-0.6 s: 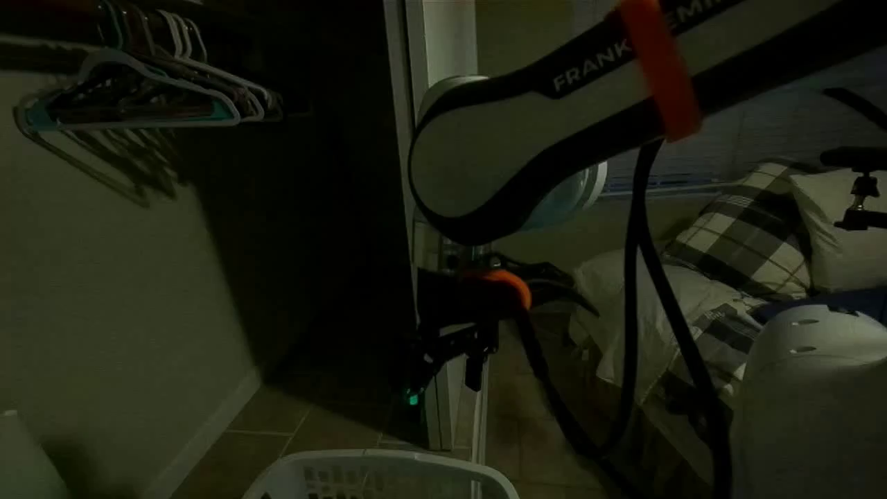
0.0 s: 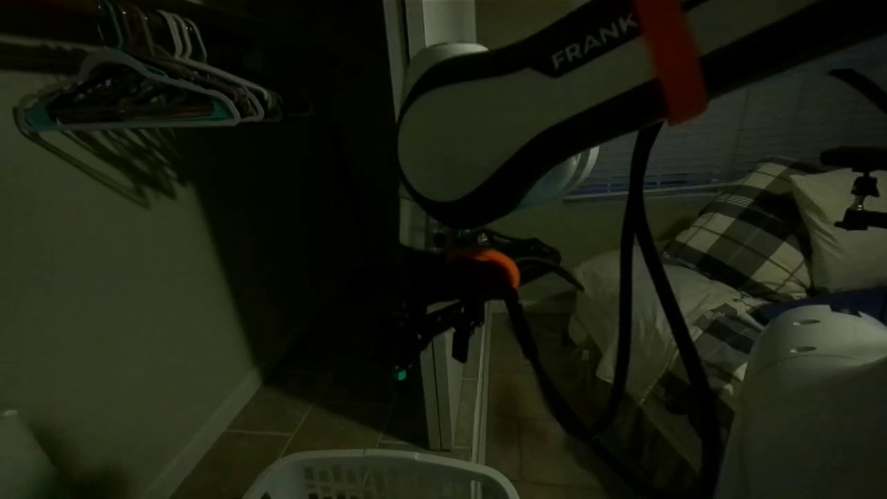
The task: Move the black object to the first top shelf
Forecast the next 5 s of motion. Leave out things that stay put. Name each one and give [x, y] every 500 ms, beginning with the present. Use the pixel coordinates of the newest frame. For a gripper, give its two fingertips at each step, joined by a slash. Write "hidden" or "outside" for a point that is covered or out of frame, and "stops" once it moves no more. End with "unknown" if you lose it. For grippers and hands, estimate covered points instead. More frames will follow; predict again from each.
gripper: [459, 359]/[408, 390] [384, 235]/[331, 264] [258, 122]/[189, 144] outside outside outside outside outside outside outside outside

